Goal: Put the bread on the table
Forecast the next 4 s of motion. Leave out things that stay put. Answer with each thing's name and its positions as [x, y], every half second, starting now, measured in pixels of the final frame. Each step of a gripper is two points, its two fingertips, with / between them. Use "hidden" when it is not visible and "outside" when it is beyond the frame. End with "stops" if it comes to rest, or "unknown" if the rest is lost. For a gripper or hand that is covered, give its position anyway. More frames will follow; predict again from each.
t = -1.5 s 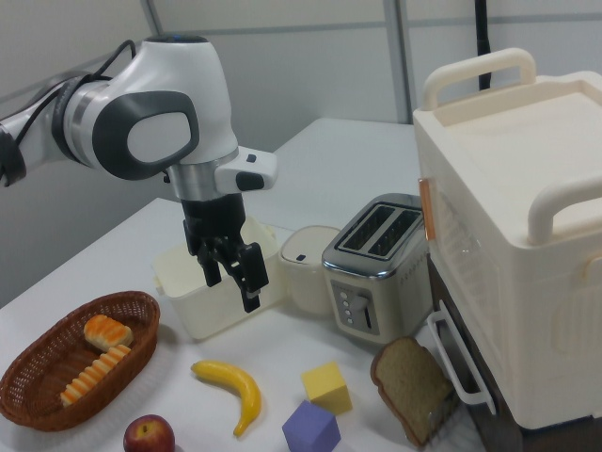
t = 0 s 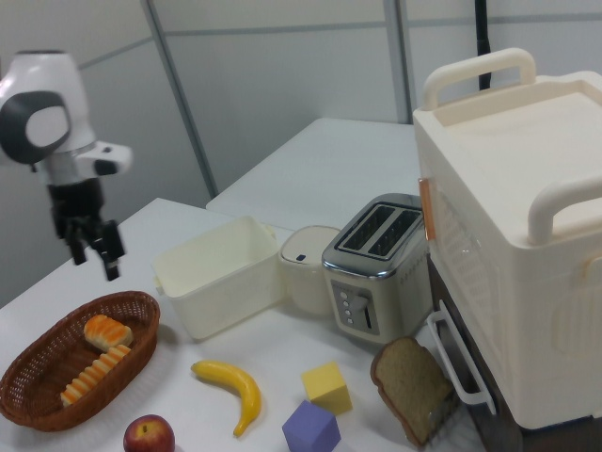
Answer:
long striped bread: [95, 374] [95, 374] [95, 373] [85, 359] [79, 345] [158, 356] [203, 376] [227, 400] [251, 425]
gripper: [113, 279]/[83, 264] [87, 331]/[63, 320] [110, 370]/[88, 363] [105, 380]/[93, 377] [85, 343]/[79, 341] [162, 346]/[157, 344] [220, 357]/[192, 347] [265, 345]/[229, 326] [254, 314]/[218, 291]

